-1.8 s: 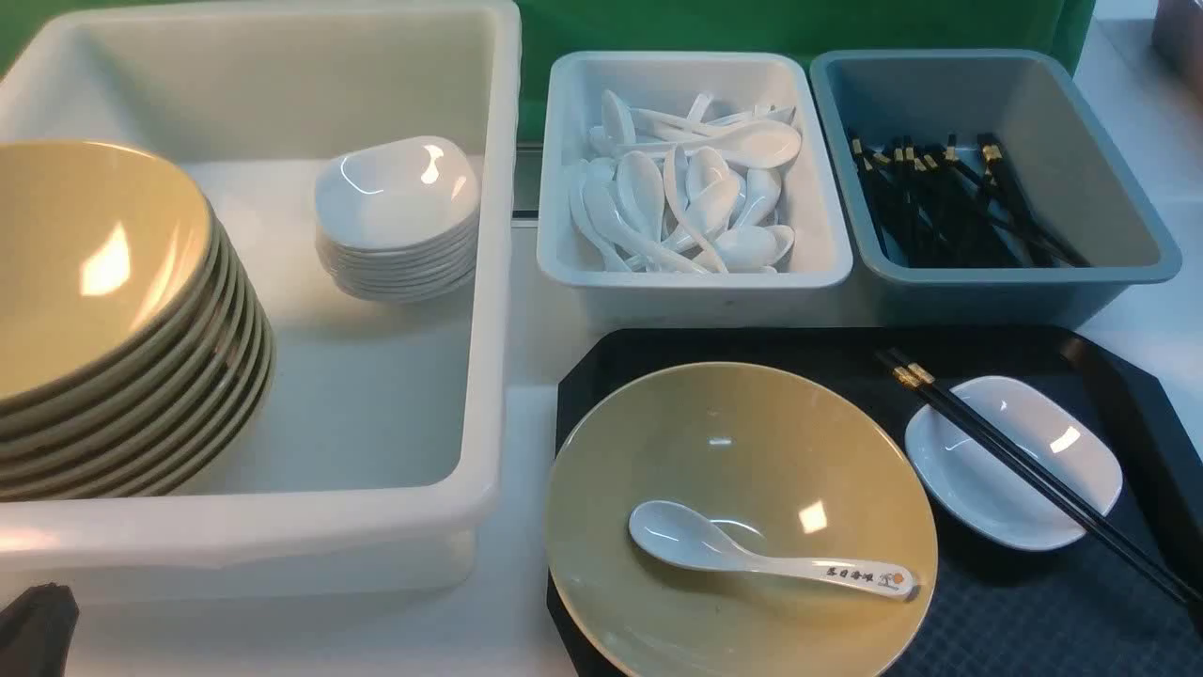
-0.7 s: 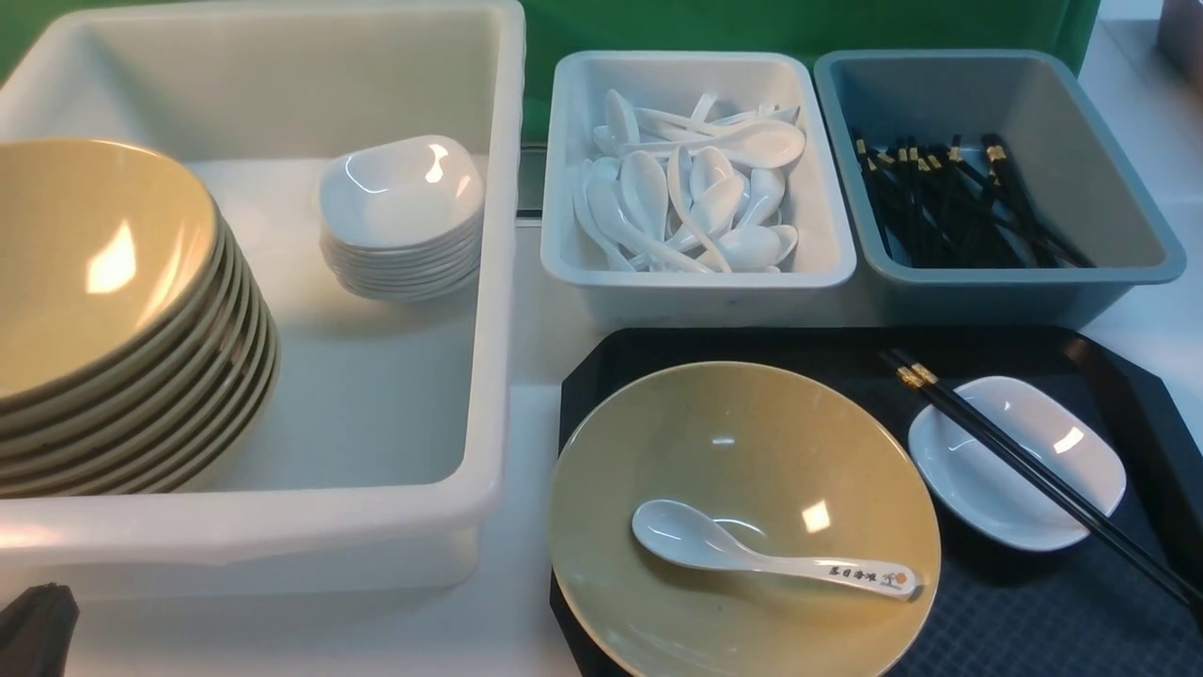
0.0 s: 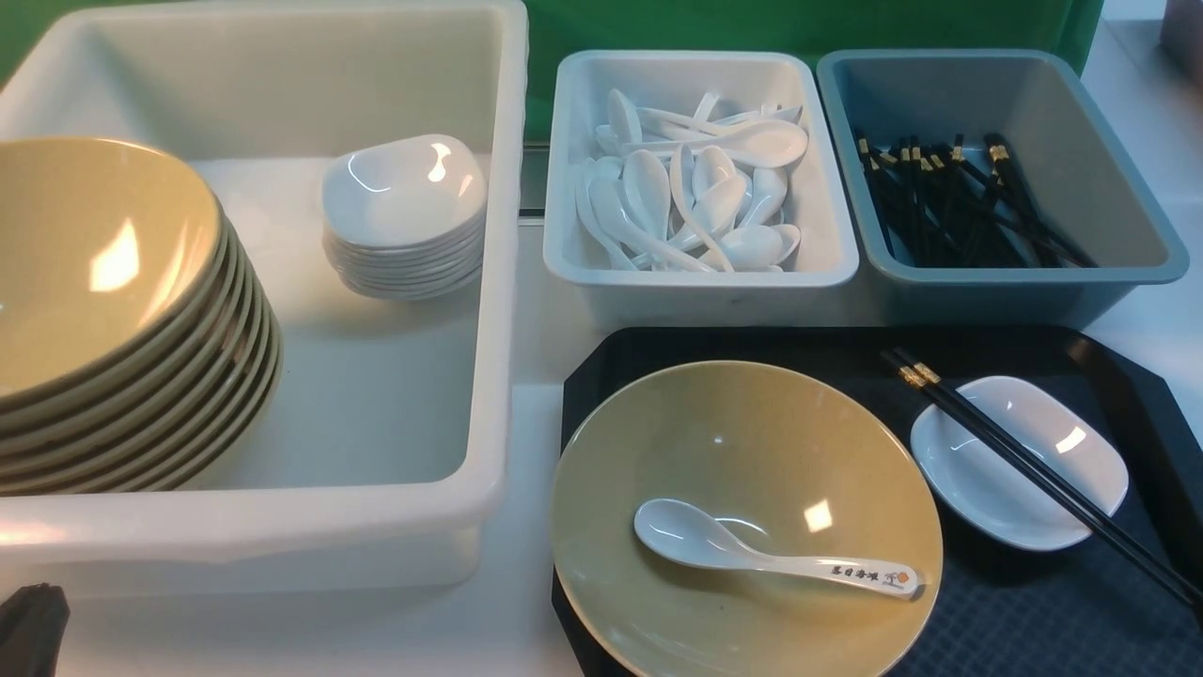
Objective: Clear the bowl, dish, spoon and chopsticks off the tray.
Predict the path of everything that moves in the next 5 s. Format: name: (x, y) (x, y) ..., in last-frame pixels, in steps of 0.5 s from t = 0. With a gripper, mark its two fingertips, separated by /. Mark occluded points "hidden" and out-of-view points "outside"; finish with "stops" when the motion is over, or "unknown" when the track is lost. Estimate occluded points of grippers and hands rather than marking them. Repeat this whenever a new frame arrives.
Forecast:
black chopsticks: (1047, 481) (1047, 481) (1047, 481) (1047, 481) (1047, 481) (1047, 481) (1047, 481) (1060, 435) (1049, 307) (974, 164) (959, 200)
robot's left gripper: (47, 610)/(48, 610) (49, 578)/(50, 578) (82, 543)/(81, 543) (37, 408)/(38, 408) (178, 375)/(178, 375) (593, 421)/(593, 421) (606, 433)/(607, 434) (611, 425)/(611, 426) (634, 404)/(634, 404) (727, 215)/(728, 215) (556, 110)/(556, 110)
robot's right gripper: outside outside outside outside (1180, 376)/(1185, 372) (1048, 453)/(1084, 425) (987, 451)/(1027, 410) (1007, 464)/(1018, 454) (1059, 172)/(1077, 165) (972, 51)/(995, 52) (894, 66)/(960, 52)

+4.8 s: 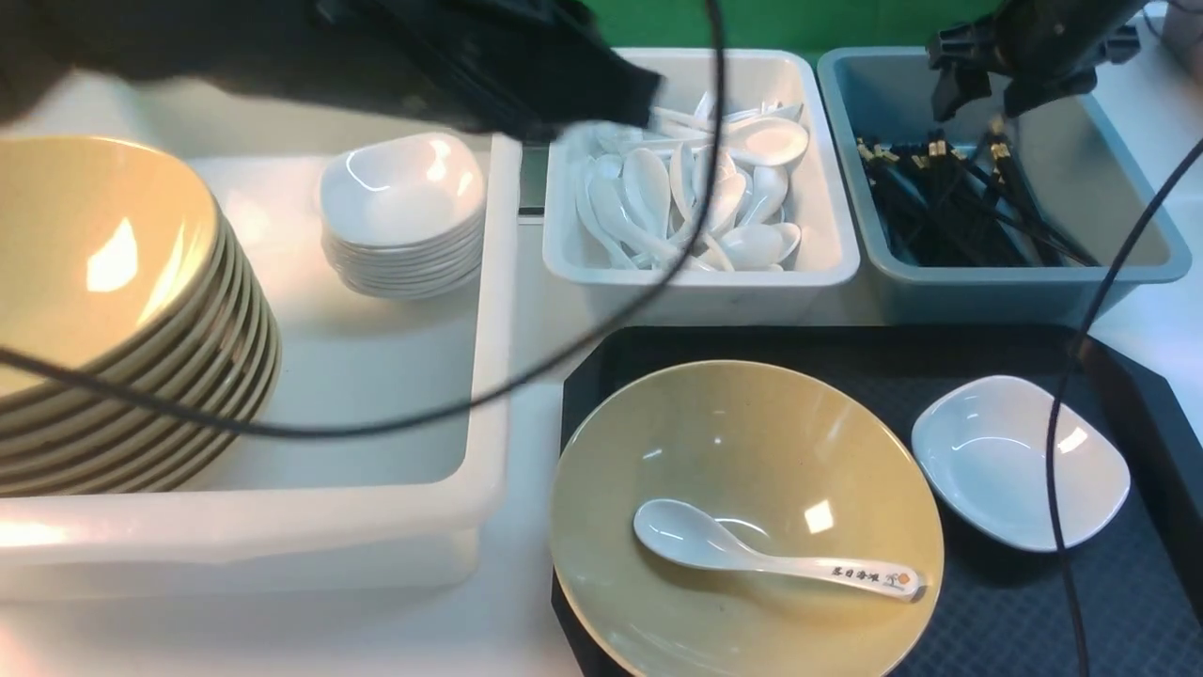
white soup spoon: (761, 551) (761, 543) (761, 535) (761, 527) (738, 147) (695, 193) stops
large tan bowl: (746, 528) (746, 528) (746, 528) (746, 528) (746, 528) (746, 528) (748, 529) (750, 519) (622, 391) (190, 182) (44, 228)
robot's left gripper: (610, 88)/(610, 88) (451, 253)/(451, 253) (433, 429)/(434, 430) (436, 427)/(436, 427) (455, 389)/(456, 389) (512, 269)/(516, 270) (591, 335)/(646, 378) (653, 436)/(675, 458) (584, 230)/(586, 231) outside outside
robot's right gripper: (935, 109)/(1001, 108) (817, 197)/(878, 151) (794, 563)/(815, 479) (817, 573)/(821, 552) (754, 106)/(771, 93) (749, 90)/(830, 50) (932, 103)/(983, 68) (1030, 273)/(1062, 248) (994, 267)/(1023, 240) (921, 214)/(947, 187) (870, 252)/(892, 218)

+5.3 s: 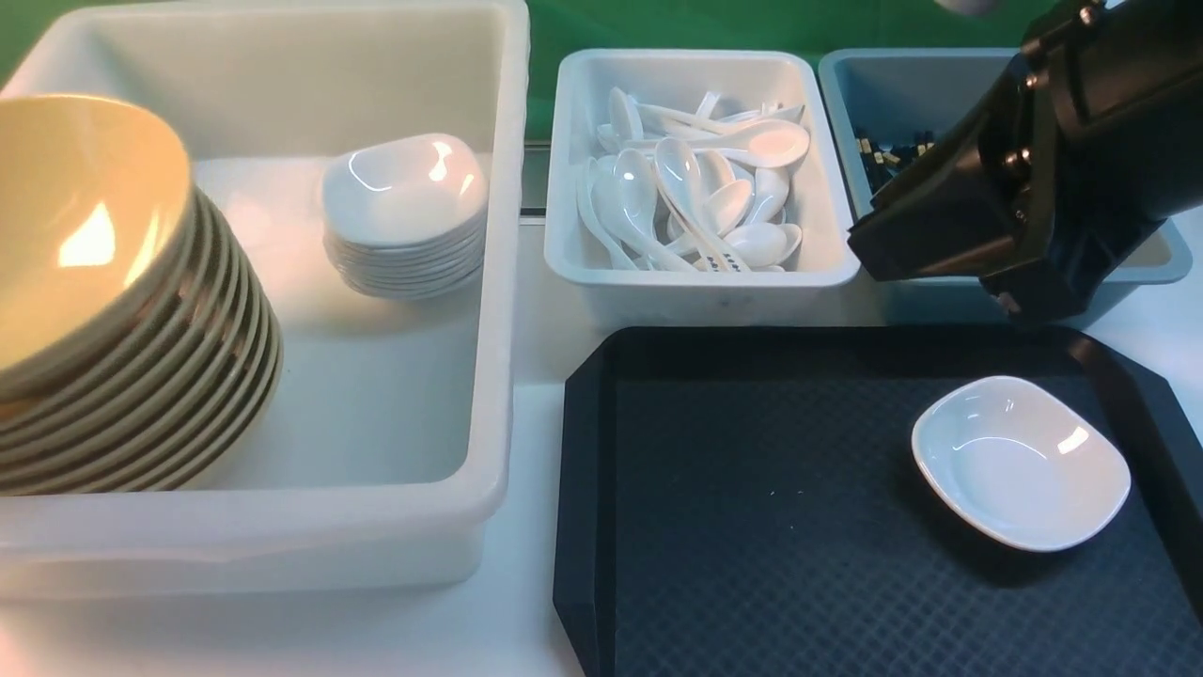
small white dish: (1021, 463) (1021, 463) (1021, 463) (1021, 463) (1001, 423) (900, 224) (593, 100) (375, 119) (377, 152) (387, 177) (402, 186)
robot's left gripper: outside outside (591, 334)/(592, 335) (882, 386)/(899, 402) (922, 426)/(979, 470) (961, 375)/(963, 376) outside (284, 51)/(286, 51) (330, 120)/(366, 131) (296, 5)/(387, 36) outside
robot's right gripper: (868, 252)/(890, 219) (877, 258)/(899, 224) (1072, 384)/(1100, 358) outside outside outside (922, 300)/(927, 293) (844, 303)/(848, 296) (845, 305)/(850, 298) (851, 316)/(856, 308) (962, 345)/(968, 337)

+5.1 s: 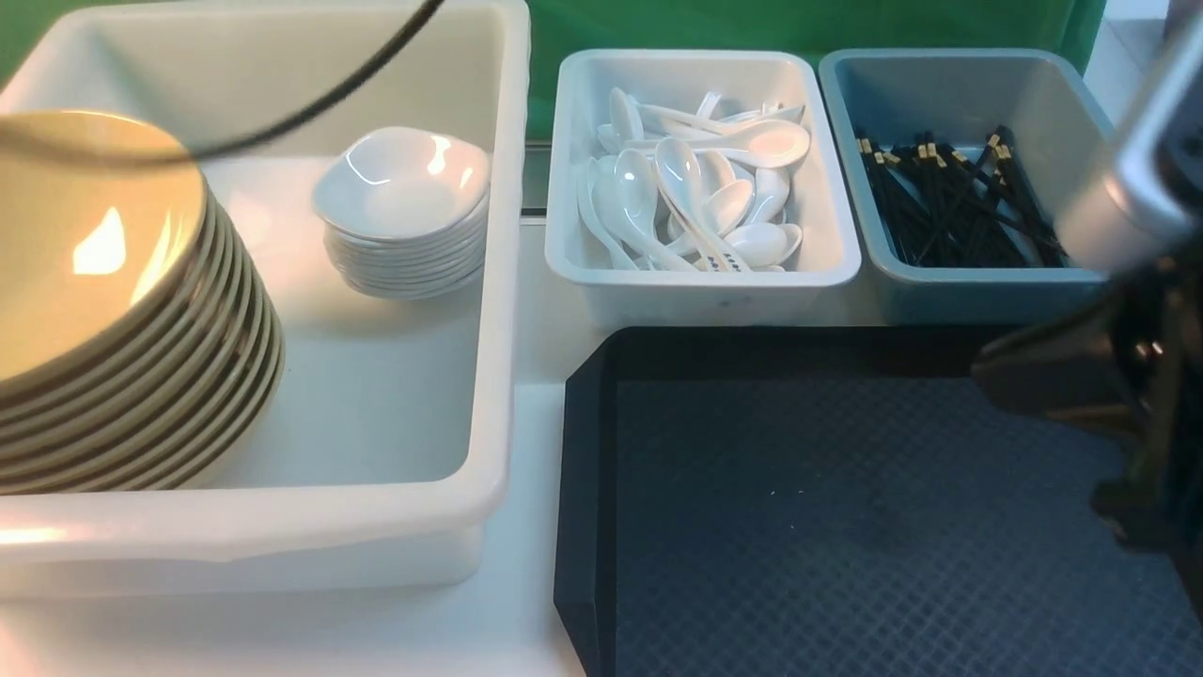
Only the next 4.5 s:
robot's left gripper: outside (23, 374)/(23, 374) outside (2, 533)/(2, 533) (1, 533)/(2, 533) (1, 535)/(2, 535) (1, 535)/(2, 535) (14, 535)/(15, 536) outside (46, 610)/(46, 610)
robot's right gripper: (990, 374)/(995, 367) (1077, 389)/(1083, 380) (1108, 363)/(1115, 354) (1107, 364)/(1115, 353) outside outside stops

